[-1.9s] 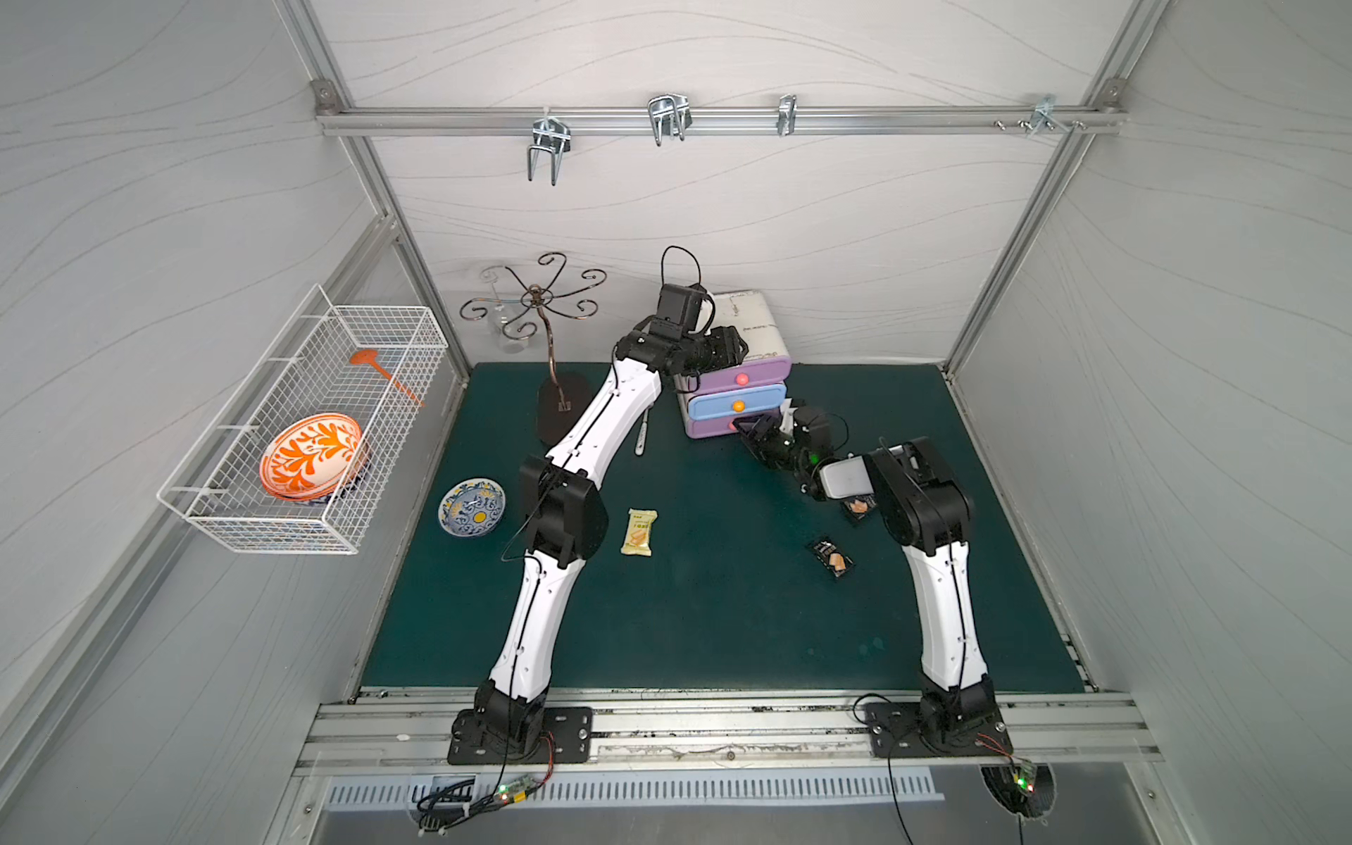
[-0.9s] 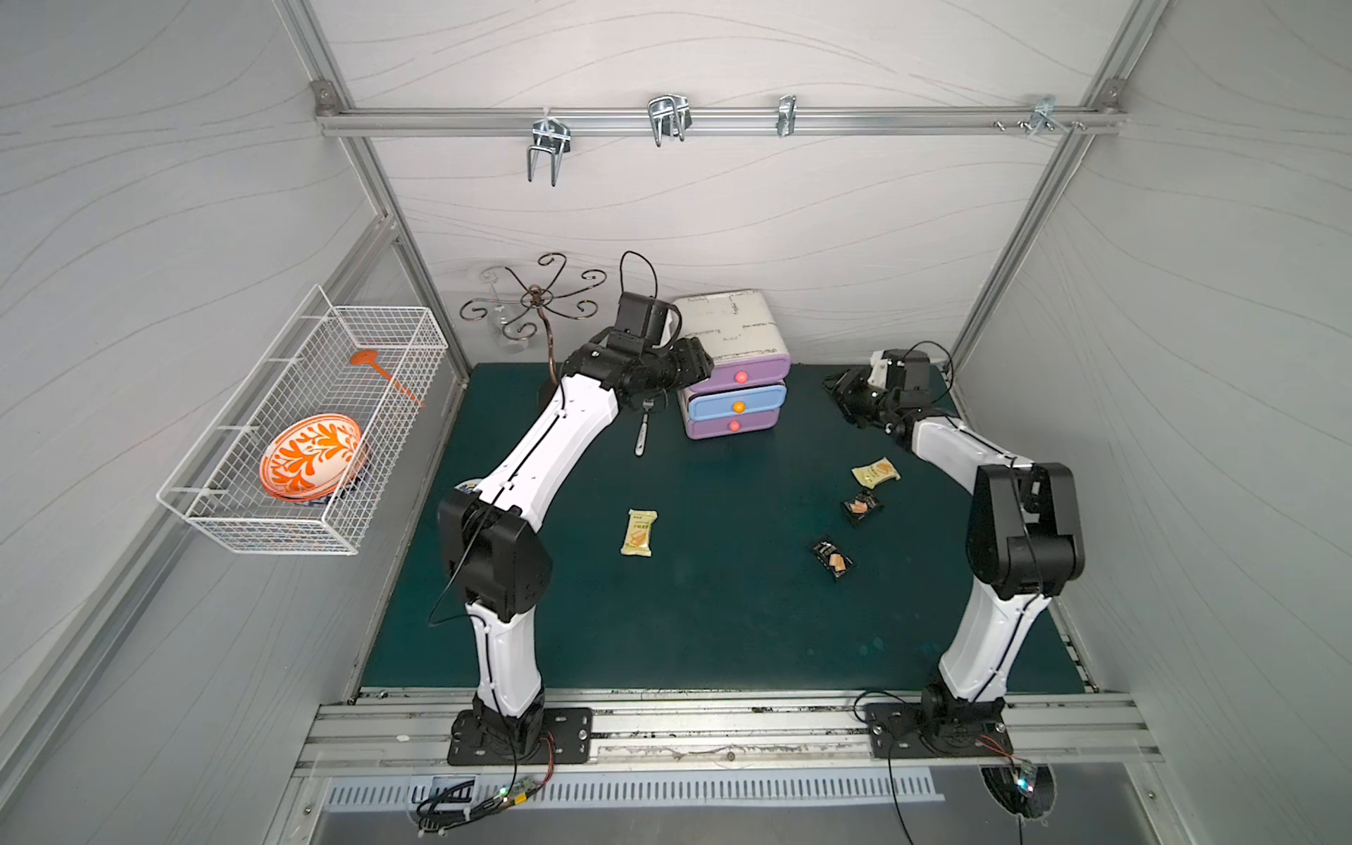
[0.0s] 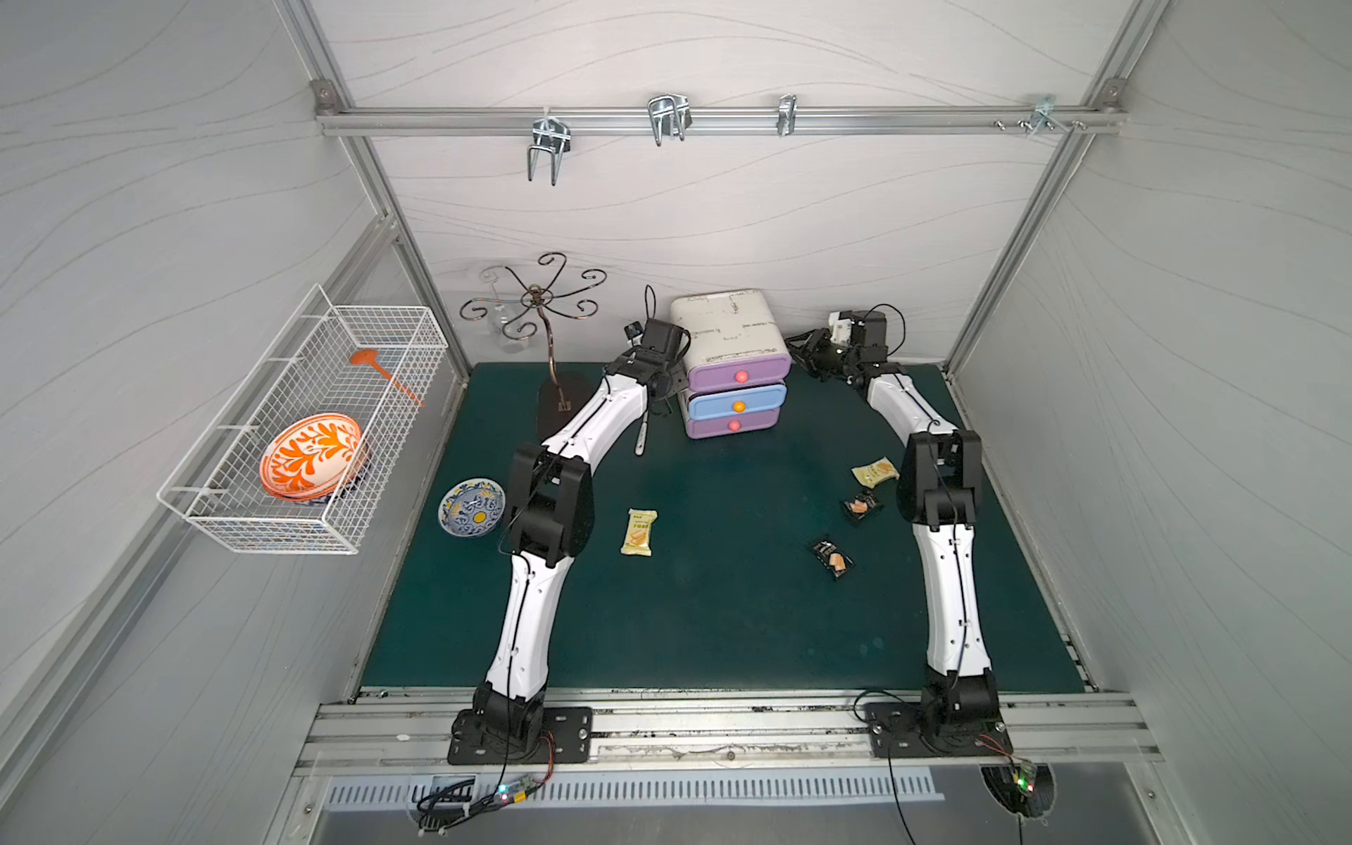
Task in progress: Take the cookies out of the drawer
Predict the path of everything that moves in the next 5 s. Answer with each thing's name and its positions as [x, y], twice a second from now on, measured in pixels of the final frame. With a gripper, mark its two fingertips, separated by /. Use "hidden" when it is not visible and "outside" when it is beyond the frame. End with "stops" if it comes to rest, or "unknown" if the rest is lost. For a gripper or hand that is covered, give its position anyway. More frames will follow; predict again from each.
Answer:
small drawer cabinet with white top: [733, 365] [731, 365] [735, 370] [740, 378] [744, 386] [754, 382] [754, 393] stops
blue drawer with orange knob: [733, 387] [733, 387] [737, 391] [741, 403] [744, 415] [756, 410] [754, 435] [752, 446] [757, 446] [763, 446] [761, 433]
purple drawer with pink knob: [729, 408] [729, 408] [733, 412] [737, 423] [740, 433] [750, 433] [750, 444] stops
robot's left gripper: [653, 386]/[674, 376] [663, 392]/[684, 381] [670, 413]/[691, 403] [676, 444]/[697, 435] [669, 458]/[691, 448] [683, 451]/[707, 444] [682, 476]/[705, 468] [680, 487]/[702, 478] [686, 485]/[707, 471] [692, 480]/[712, 465] [681, 488]/[704, 476]
robot's right gripper: [783, 340]/[788, 351] [770, 361]/[775, 371] [775, 392]/[781, 403] [782, 411]/[789, 423] [775, 447]/[783, 460] [796, 430]/[805, 448] [794, 459]/[803, 476] [793, 467]/[805, 487] [813, 470]/[828, 493] [815, 488]/[824, 499] [786, 470]/[793, 480]

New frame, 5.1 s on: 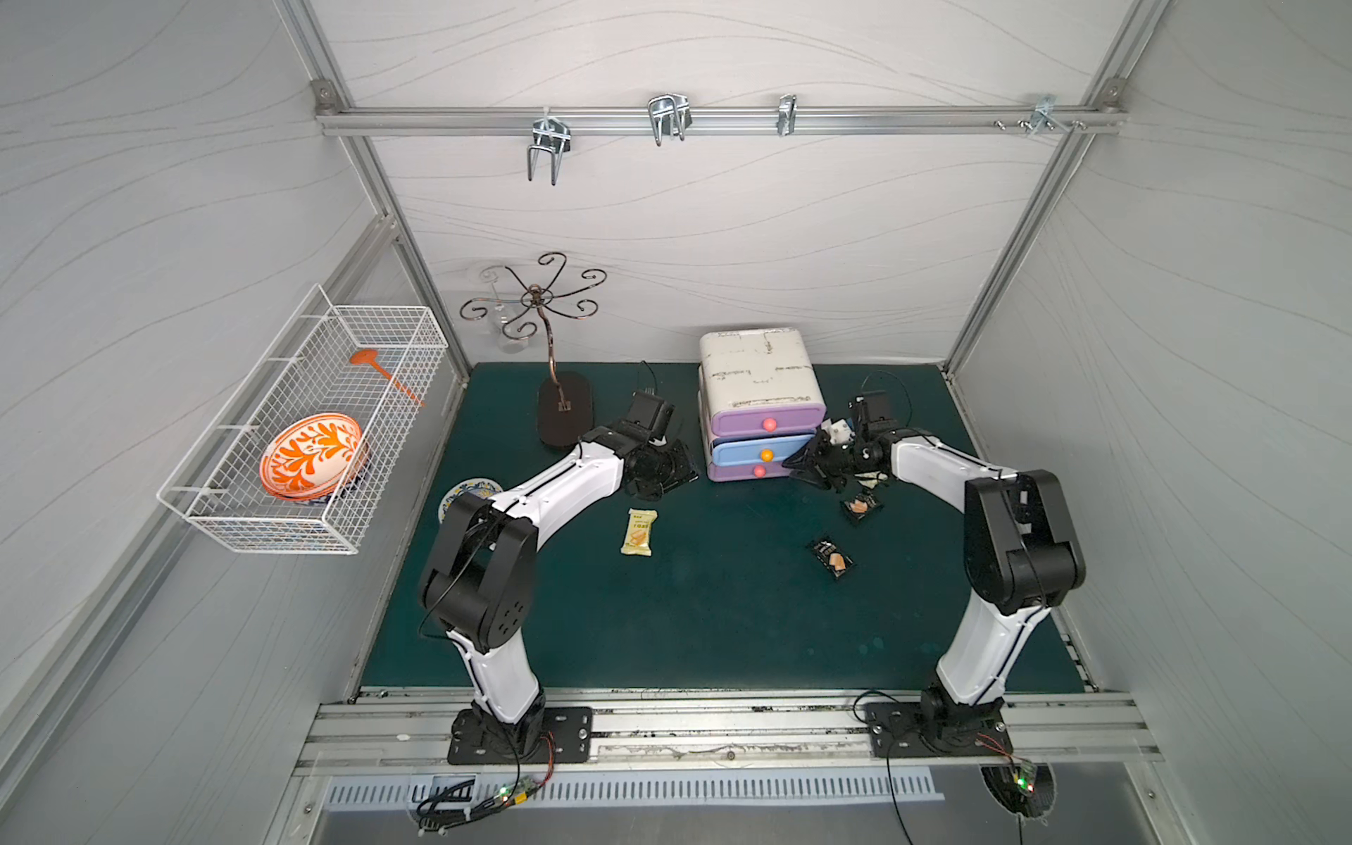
small drawer cabinet with white top: [760, 401] [760, 399] [760, 399] [760, 399] [762, 401] [766, 418] [762, 450] [760, 463] stops
blue drawer with orange knob: [760, 429] [760, 420] [760, 420] [760, 420] [762, 422] [764, 439] [761, 472] [762, 488] stops
purple drawer with pink knob: [754, 450] [756, 444] [756, 444] [756, 444] [758, 445] [760, 462] [755, 494] [757, 511] stops
robot's left gripper: [678, 484]/[701, 472] [675, 460]/[700, 450] [670, 439]/[693, 428] [676, 409]/[697, 397] [681, 411]/[701, 398] [686, 428]/[706, 415] [674, 465]/[697, 452] [656, 478]/[690, 464] [621, 445]/[657, 432] [719, 369]/[754, 363] [705, 388]/[738, 383]
robot's right gripper: [782, 464]/[790, 474] [777, 442]/[785, 454] [843, 431]/[852, 445] [807, 396]/[815, 410] [791, 395]/[799, 409] [798, 417]/[807, 431] [796, 456]/[808, 470] [813, 455]/[829, 479] [837, 503]/[855, 530] [807, 600]/[820, 624] [771, 584]/[789, 605]

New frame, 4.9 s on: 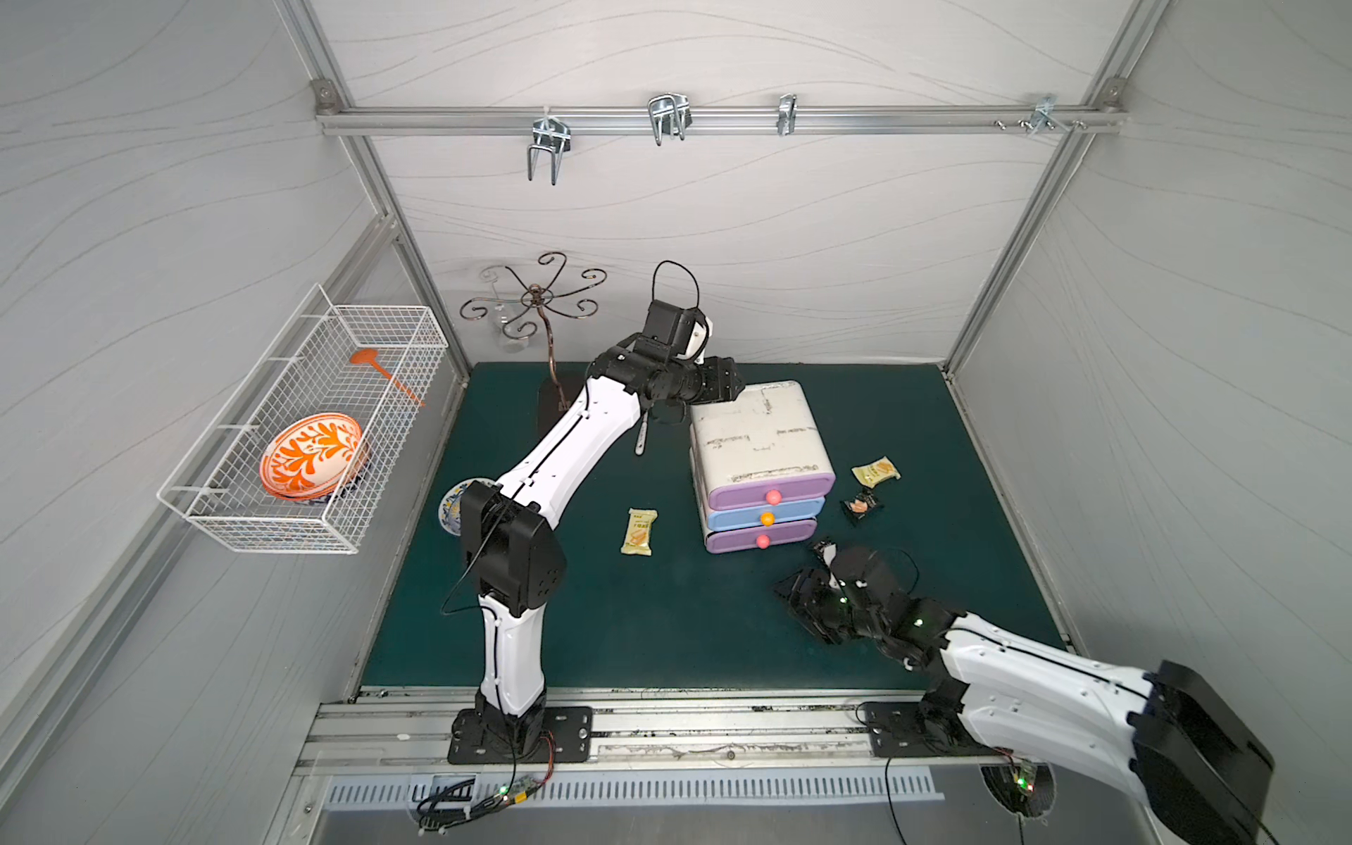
robot's left gripper: [710, 390]/[743, 386] [701, 388]/[732, 383] [727, 368]/[742, 362] [740, 394]/[749, 390] stops
robot's right gripper: [773, 588]/[791, 610] [771, 580]/[789, 602] [772, 577]/[789, 598] [764, 572]/[780, 593] [761, 557]/[778, 581] [754, 537]/[766, 558] [758, 537]/[772, 555] [757, 536]/[769, 551] [761, 530]/[768, 540] [762, 533]/[767, 539] [765, 537]/[776, 548]

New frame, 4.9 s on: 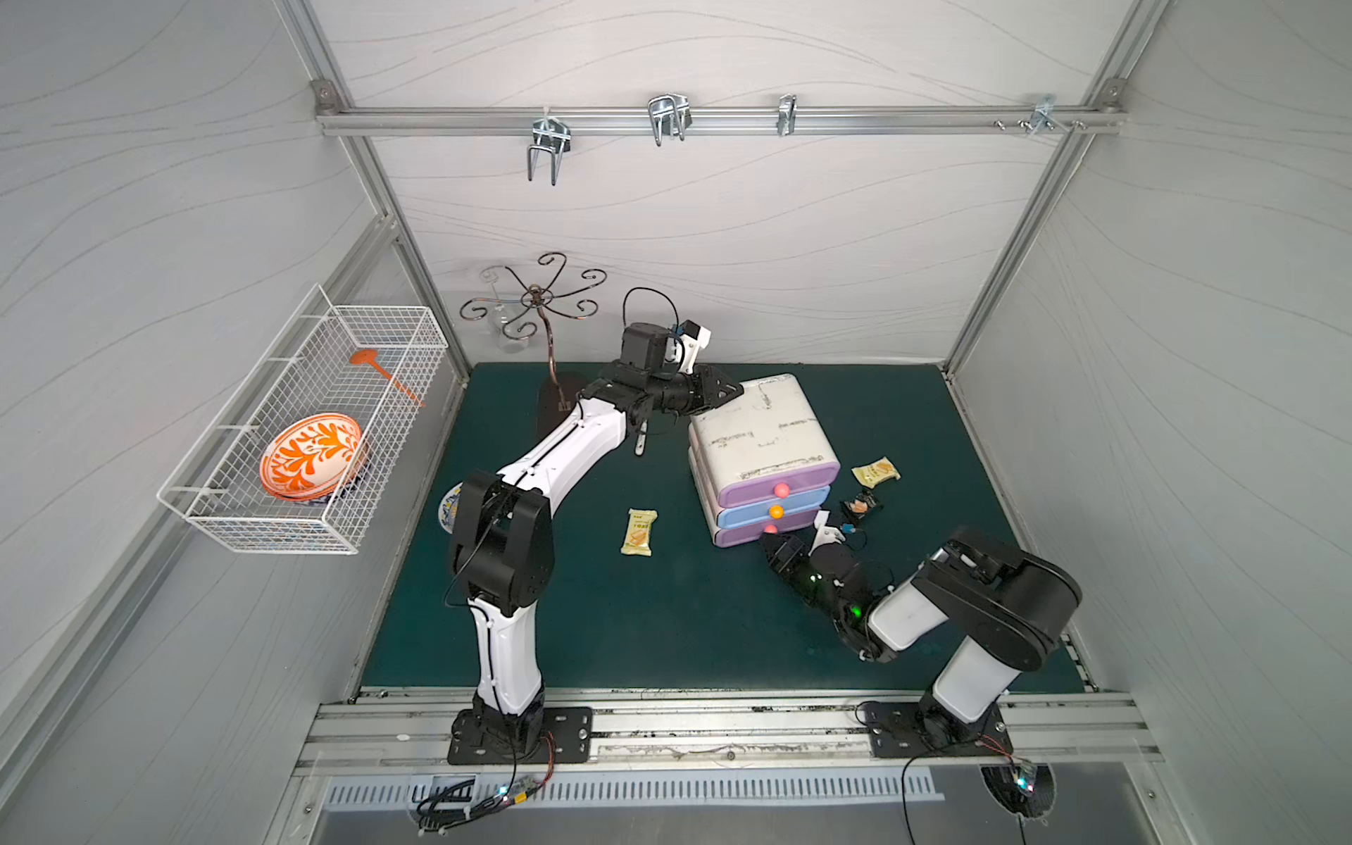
robot's left gripper: [732, 397]/[741, 394] [732, 397]/[741, 394] [732, 397]/[741, 394] [732, 397]/[741, 394] [732, 397]/[741, 393] [733, 397]/[742, 394] [732, 397]/[744, 392] [726, 397]/[746, 384] [726, 504]/[727, 504] [715, 542]/[716, 542] [725, 524]/[726, 524]

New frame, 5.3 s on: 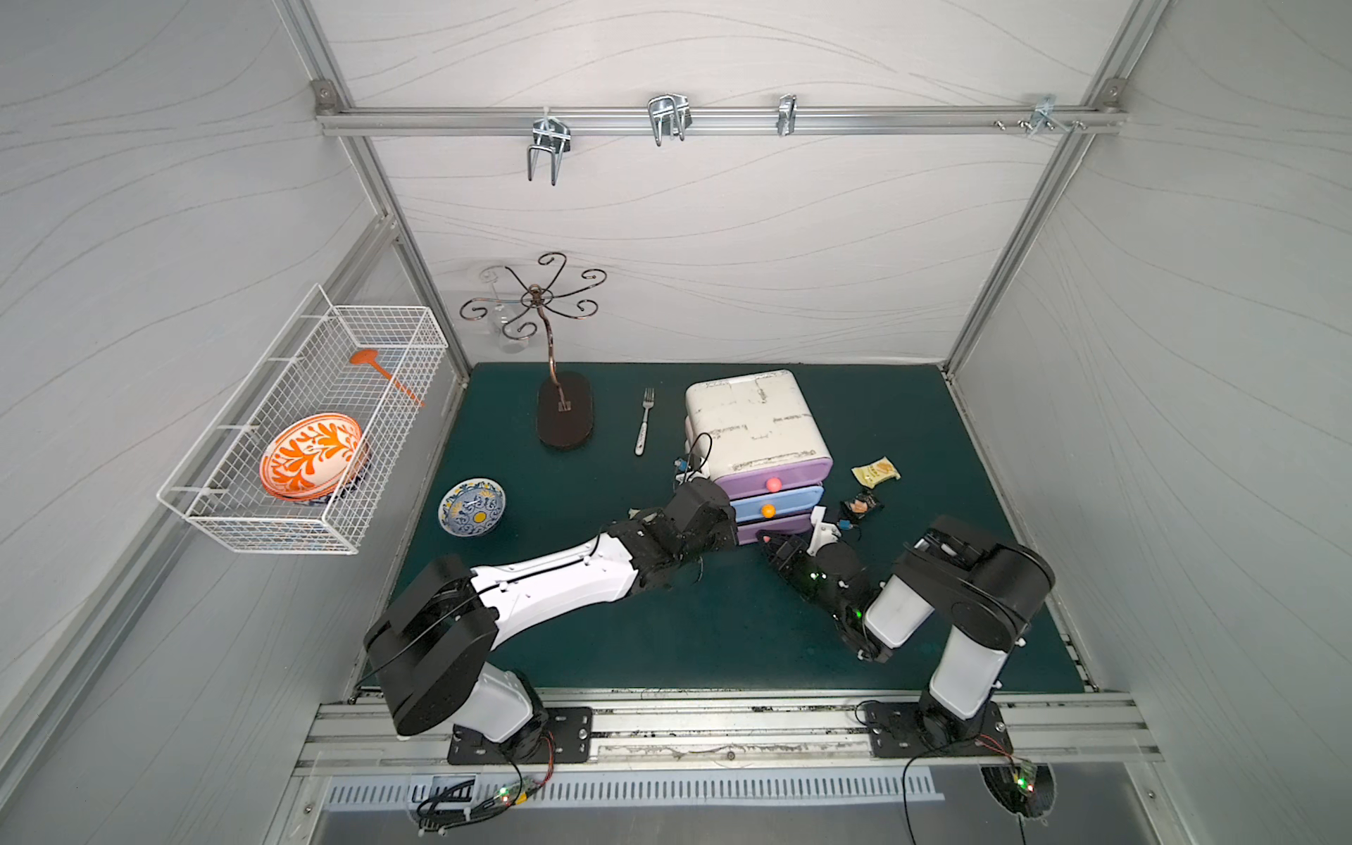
purple drawer with pink knob: [758, 511] [758, 534] [762, 556] [768, 570] stops
white and orange cookie packet: hidden [735, 541] [739, 551] [745, 567] stops
robot's left gripper: [727, 516]/[731, 516] [754, 515]/[762, 514] [792, 461]/[799, 461] [792, 457]/[798, 457] [791, 457]/[802, 457] [773, 455]/[798, 454] [684, 485]/[712, 486] [665, 529]/[693, 529] [666, 536]/[694, 536] [670, 543]/[697, 543] [688, 546]/[706, 546]
robot's right gripper: [758, 538]/[763, 543] [757, 564]/[762, 569] [775, 590]/[781, 595] [777, 616]/[783, 621] [772, 621]/[783, 628] [786, 623]/[809, 638] [819, 591]/[866, 597] [771, 600]/[811, 588] [771, 596]/[810, 581] [771, 580]/[808, 567] [773, 572]/[811, 559]

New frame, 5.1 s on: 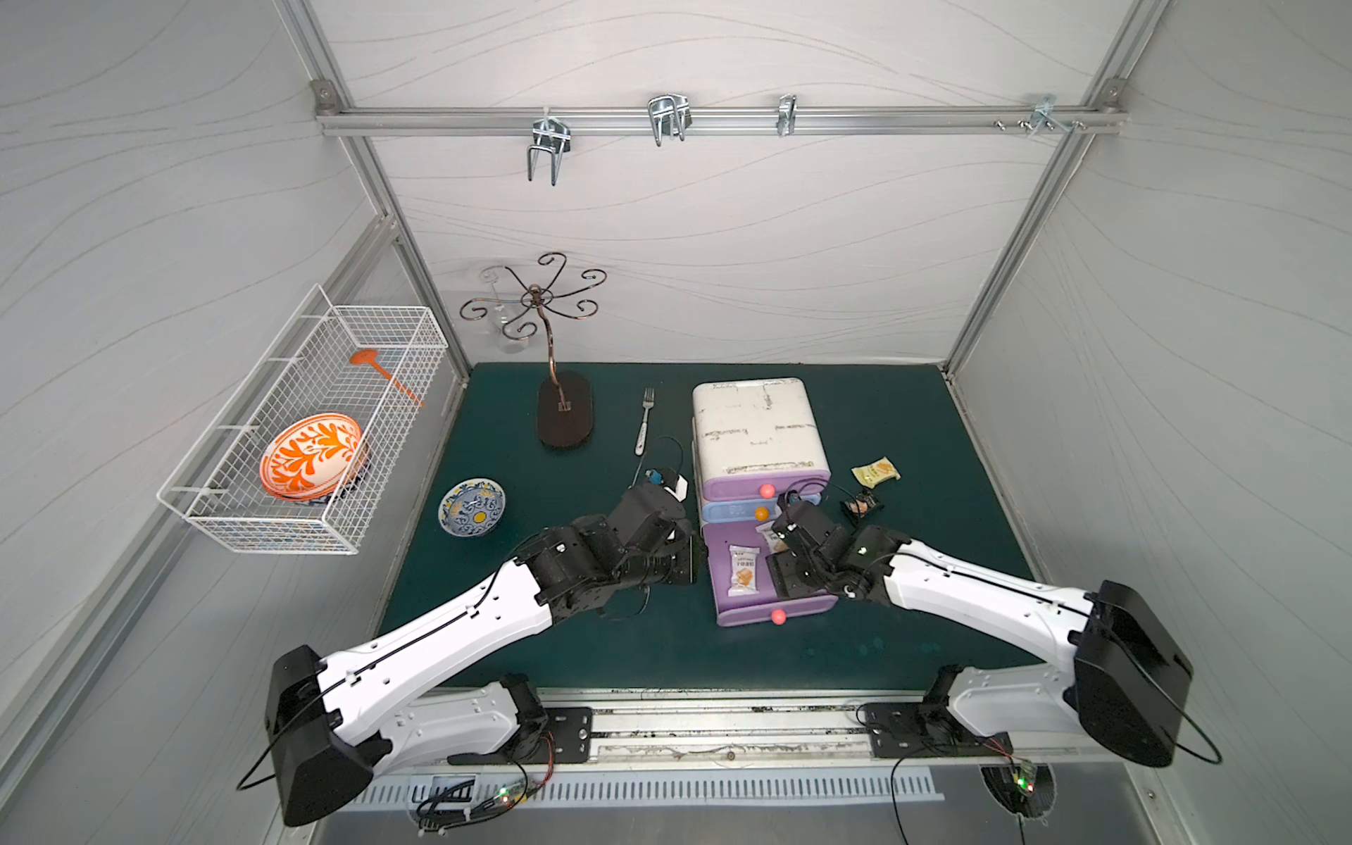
white and orange cookie packet: [777, 543] [777, 543] [777, 543] [777, 542] [777, 540] [775, 539] [774, 540] [785, 545] [841, 530] [858, 538] [875, 546]
robot's left gripper: [692, 552]/[707, 552] [714, 618]/[728, 618] [738, 637]/[747, 638] [749, 649]/[754, 650] [753, 652]/[759, 653] [753, 652]/[758, 653] [755, 650]/[761, 651] [752, 644]/[758, 645] [755, 609]/[764, 610] [750, 573]/[776, 578] [748, 584]/[781, 591]
robot's right gripper: [773, 571]/[811, 559] [774, 569]/[812, 558] [777, 568]/[813, 558] [776, 565]/[807, 556] [777, 563]/[804, 556] [782, 561]/[794, 558] [788, 557]/[789, 557] [802, 555]/[802, 554] [865, 541]/[866, 542] [920, 539]/[920, 540] [899, 543]/[929, 558]

